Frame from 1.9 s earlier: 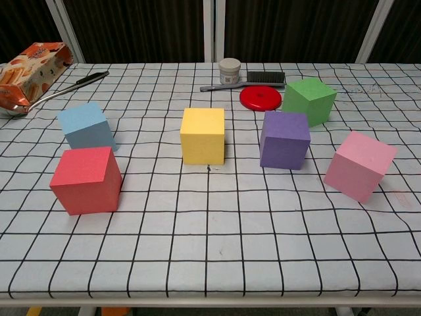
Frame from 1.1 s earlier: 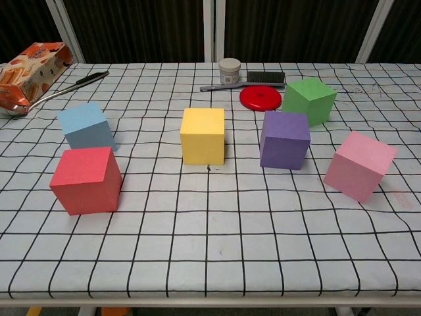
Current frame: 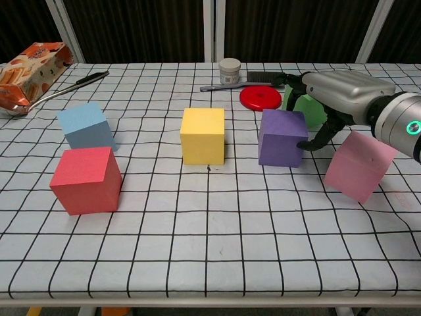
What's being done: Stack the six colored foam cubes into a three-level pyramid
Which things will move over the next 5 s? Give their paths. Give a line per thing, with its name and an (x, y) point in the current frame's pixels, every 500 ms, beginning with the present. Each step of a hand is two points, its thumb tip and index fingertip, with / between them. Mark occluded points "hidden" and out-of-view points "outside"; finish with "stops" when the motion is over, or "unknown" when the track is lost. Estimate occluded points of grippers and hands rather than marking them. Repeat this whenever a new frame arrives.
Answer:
purple foam cube: (282, 138) (264, 125) (244, 138) (242, 137) stops
left robot hand: outside outside outside outside outside outside outside (13, 70)/(16, 26) (70, 126)/(72, 81) (81, 139)/(80, 96) (77, 142)/(73, 103)
right robot hand: (298, 145)/(289, 111) (280, 132)/(271, 97) (258, 144)/(247, 110) (256, 143)/(246, 109) (254, 142)/(244, 108) (254, 145)/(241, 102) (282, 118)/(266, 59) outside outside outside outside

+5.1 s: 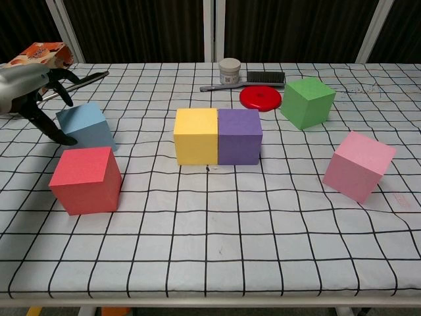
blue foam cube: (88, 131) (90, 130) (93, 130) (90, 131) (89, 130) (105, 119) (137, 132) (147, 132) (151, 135) stops
left robot hand: (76, 142)/(71, 105) (80, 130)/(75, 108) (85, 127)/(83, 88) (78, 139)/(77, 97) (75, 141)/(66, 108) (90, 128)/(83, 96) (120, 141)/(121, 105) (130, 143)/(134, 105) (135, 146)/(138, 109) stops

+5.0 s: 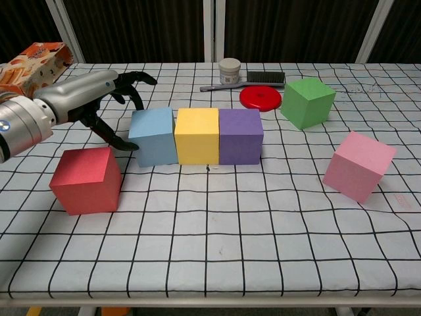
left robot hand: (137, 147)/(140, 111) (138, 148)/(141, 111) (139, 149)/(143, 112) (140, 150)/(145, 111) (138, 151)/(152, 106) (138, 148)/(146, 109) (139, 144)/(143, 109) (139, 144)/(143, 110) (141, 145)/(144, 111) (139, 149)/(146, 111) (137, 152)/(148, 109)

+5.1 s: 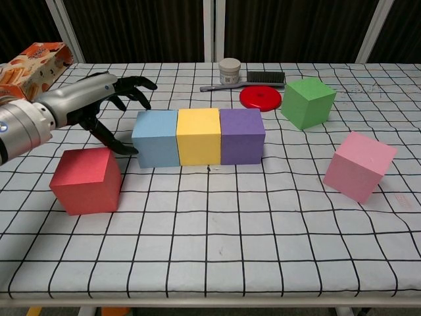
left robot hand: (137, 152)/(149, 109) (135, 151)/(146, 108) (130, 146)/(139, 108) (131, 143)/(140, 103) (135, 140)/(145, 99) (123, 133)/(133, 91) (98, 118)/(106, 75) (54, 128)/(67, 87) (43, 159)/(60, 113) (57, 189)/(76, 135) (55, 174)/(75, 120)

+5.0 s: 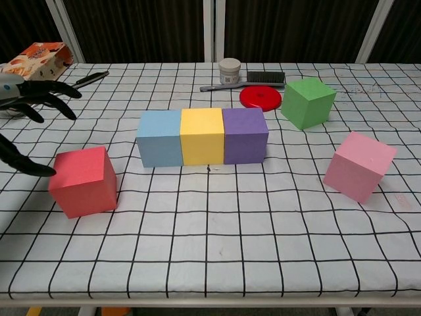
red foam cube: (84, 182) (84, 182) (84, 182) (85, 174) (79, 94) (134, 95) (168, 93) (171, 95) (172, 100) stops
left robot hand: (55, 172)/(74, 119) (65, 201)/(87, 144) (67, 200)/(78, 150) (72, 182)/(76, 142) (64, 101)/(62, 61) (121, 100)/(113, 58) (157, 97)/(161, 58) (161, 99)/(161, 62) (162, 103)/(163, 69) (164, 105)/(164, 71) (164, 106)/(165, 72)

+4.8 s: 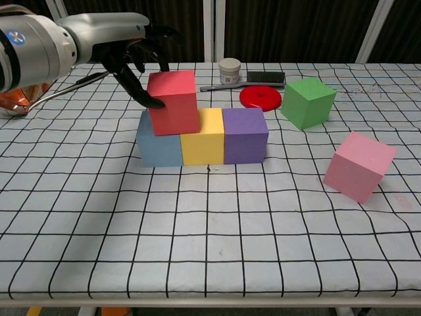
green foam cube: (308, 103) (308, 103) (308, 103) (308, 103) (308, 103) (308, 103) (308, 103) (309, 101) (302, 69) (281, 53) (251, 75)
left robot hand: (164, 105)/(165, 71) (164, 108)/(165, 73) (162, 115)/(168, 72) (162, 115)/(172, 72) (79, 100)/(88, 52) outside outside outside outside outside outside
right robot hand: outside outside outside outside outside (376, 20)/(365, 0) (344, 85)/(316, 49) (328, 103)/(306, 73) (320, 73)/(302, 39) (298, 55)/(283, 18) (264, 76)/(248, 41)

